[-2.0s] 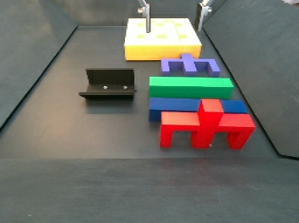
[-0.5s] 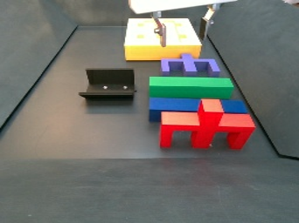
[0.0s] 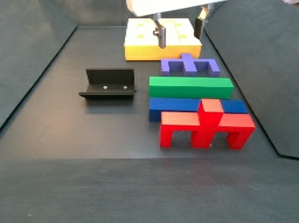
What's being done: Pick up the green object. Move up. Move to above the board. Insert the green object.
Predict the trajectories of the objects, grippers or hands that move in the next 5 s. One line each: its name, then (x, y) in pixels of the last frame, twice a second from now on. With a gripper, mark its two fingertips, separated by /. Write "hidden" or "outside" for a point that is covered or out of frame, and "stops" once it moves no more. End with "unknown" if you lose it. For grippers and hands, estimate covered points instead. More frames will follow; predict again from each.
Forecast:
gripper: (162, 45)/(196, 37) (164, 55)/(199, 51) (164, 54)/(200, 55) (169, 54)/(203, 61) (171, 52)/(200, 62) (175, 60)/(196, 74) (179, 63)/(192, 80) (186, 70)/(196, 88) (188, 73)/(198, 91) (188, 76)/(196, 95) (190, 81)/(194, 89)

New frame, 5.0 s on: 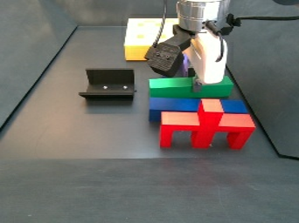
green bar: (191, 87) (189, 86) (189, 83) (191, 75) hidden hidden hidden hidden hidden hidden hidden
gripper: (190, 81)/(194, 89) (189, 79)/(192, 87) (189, 75)/(193, 84) (190, 71)/(194, 79) (197, 40)/(202, 47) outside outside outside outside outside outside

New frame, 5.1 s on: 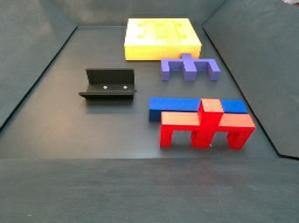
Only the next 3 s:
green bar: hidden hidden (173, 6) (174, 18) (175, 25) (174, 27) (173, 27)
gripper: outside outside outside (165, 13)/(176, 13) (166, 21)/(177, 20) stops

